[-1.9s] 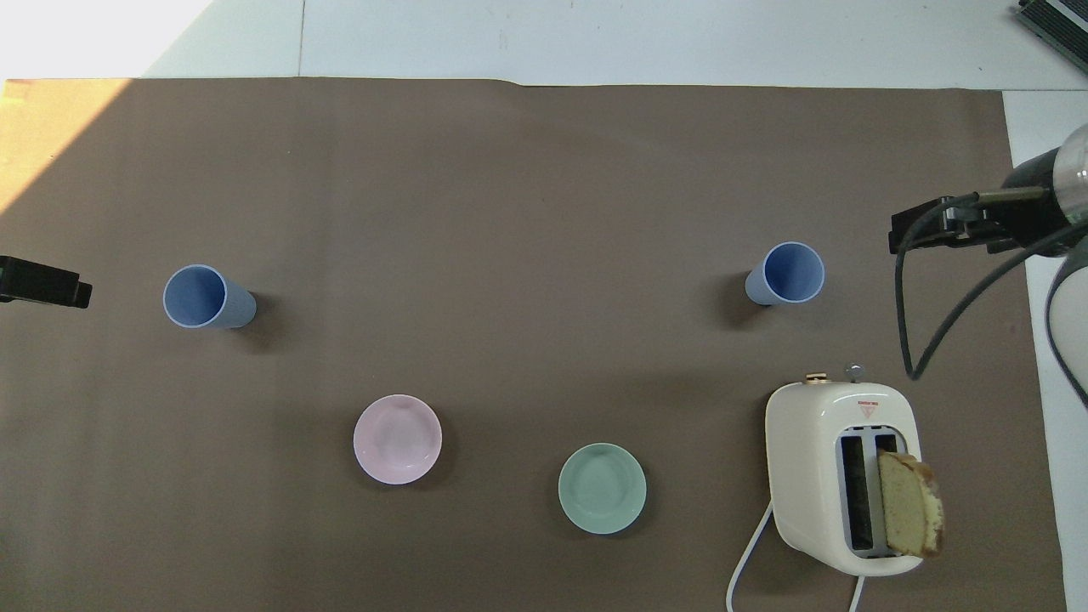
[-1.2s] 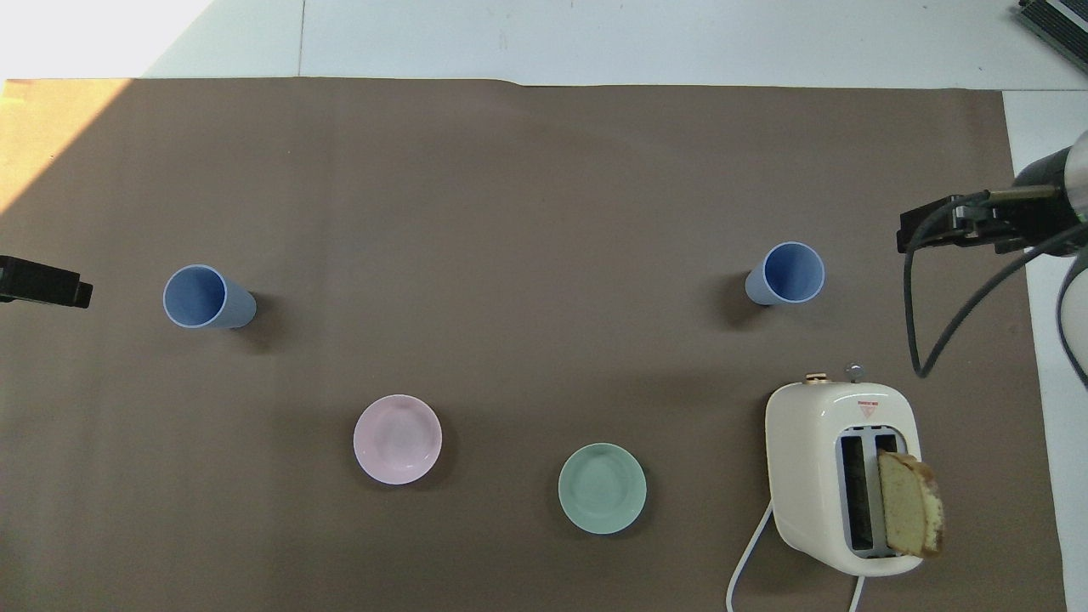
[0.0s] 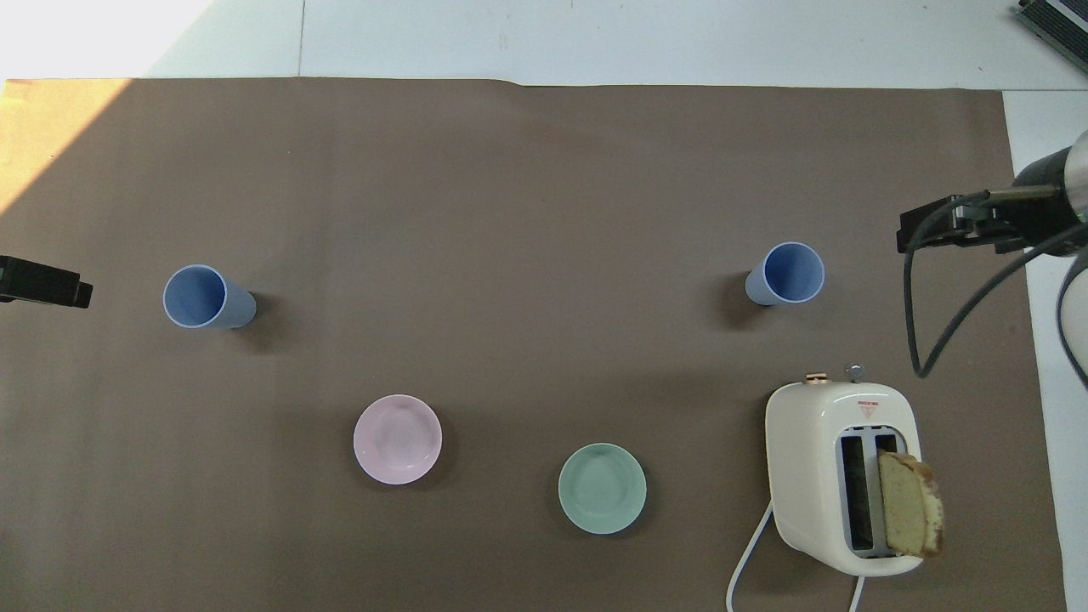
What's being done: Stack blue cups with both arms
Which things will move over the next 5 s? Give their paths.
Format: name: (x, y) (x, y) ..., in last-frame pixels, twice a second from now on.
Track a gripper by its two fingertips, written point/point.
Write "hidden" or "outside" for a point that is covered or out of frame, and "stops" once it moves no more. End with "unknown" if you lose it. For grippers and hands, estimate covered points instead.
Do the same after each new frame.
robot's left gripper: (78, 294)/outside (78, 294)/outside (78, 294)/outside (78, 294)/outside (78, 294)/outside (78, 294)/outside (74, 281)/outside (60, 267)/outside (113, 272)/(36, 265) (170, 274)/(115, 272) (185, 288)/(158, 288)

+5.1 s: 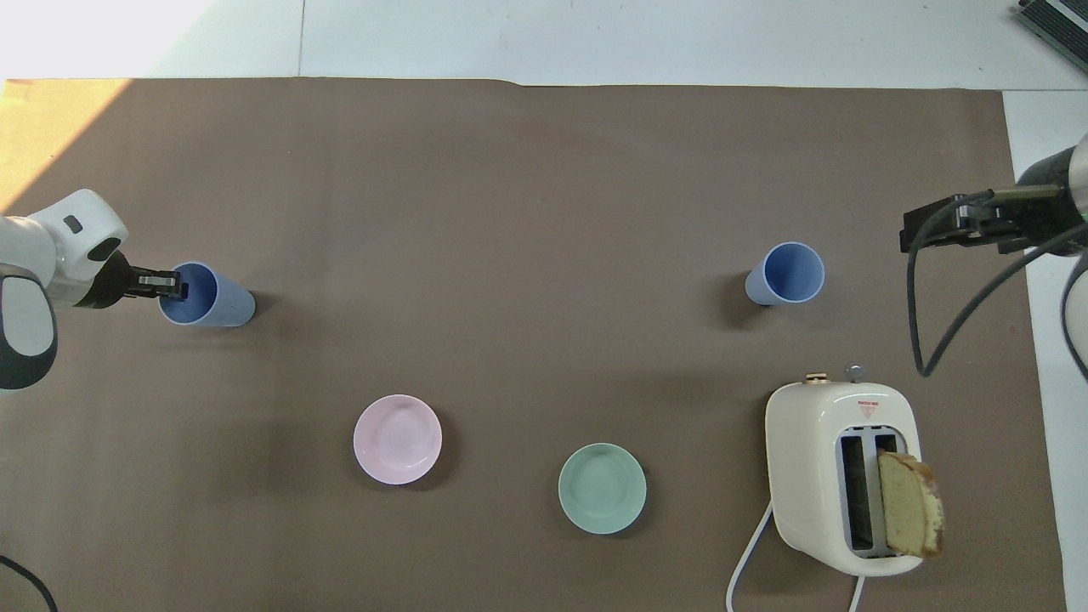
blue cup: (206, 296) (268, 276) (396, 287) (490, 310) (507, 321) stops
robot's left gripper: (181, 289)/(169, 289) (237, 274)/(234, 274) (383, 289)/(380, 289) (475, 316)/(472, 317) (491, 317)/(466, 320) (438, 305)/(369, 312) (249, 282)/(170, 280) (102, 287)/(4, 281) stops
robot's right gripper: (1000, 242)/(908, 241) (1000, 242)/(908, 241) (1000, 242)/(908, 241) (1000, 242)/(908, 241) (1000, 242)/(908, 241) (1000, 242)/(908, 241) (1012, 243)/(920, 240) (989, 258)/(908, 253) (919, 272)/(849, 268) (872, 272)/(808, 270) (843, 274)/(792, 273)

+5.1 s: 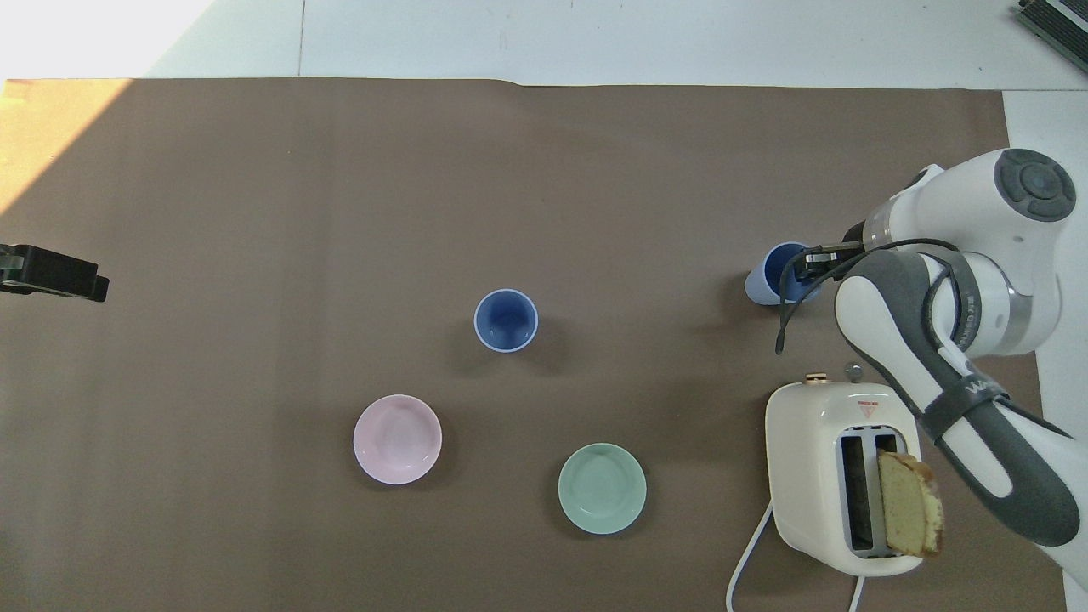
blue cup: (784, 274) (779, 263) (739, 252) (616, 281) (510, 317) (505, 308) (509, 317) (508, 308) (510, 302) (509, 303) (507, 314)
robot's right gripper: (835, 273)/(797, 274) (805, 263)/(803, 263) (782, 245)/(779, 245) (634, 292)/(631, 292) (555, 323)/(551, 323) (544, 308)/(540, 308) (551, 323)/(547, 323) (547, 312)/(543, 312) (547, 302)/(543, 302) (545, 306)/(541, 306) (563, 307)/(523, 306)

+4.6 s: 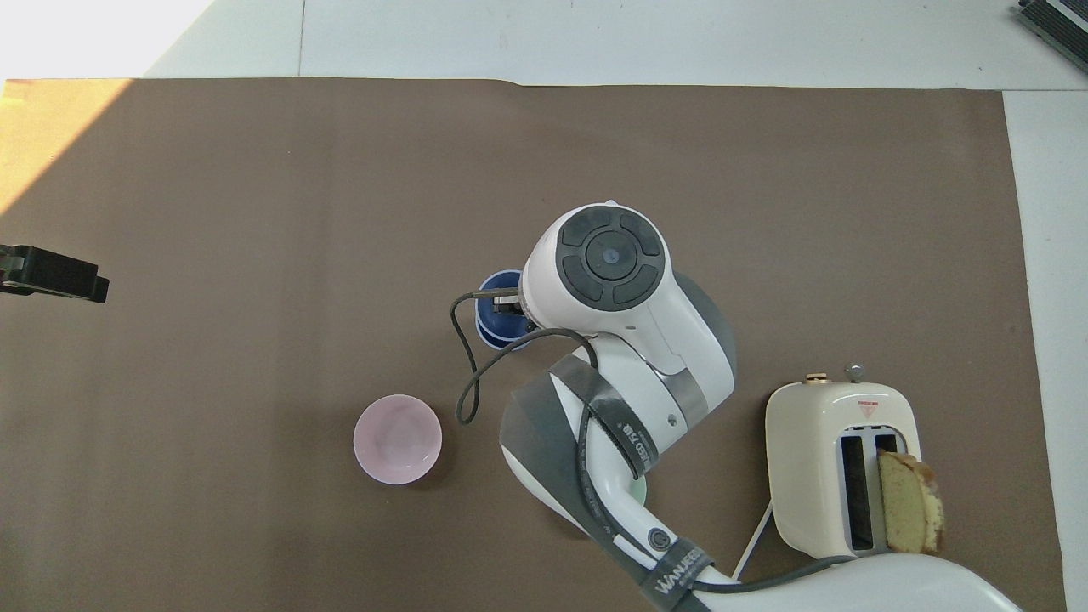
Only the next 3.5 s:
robot's right gripper: (545, 306)/(541, 306) (572, 306)/(518, 305) (670, 266)/(590, 264) (861, 240)/(766, 252) (946, 253)/(853, 266) (941, 267)/(849, 280) (957, 267)/(865, 276) (959, 266)/(867, 276)

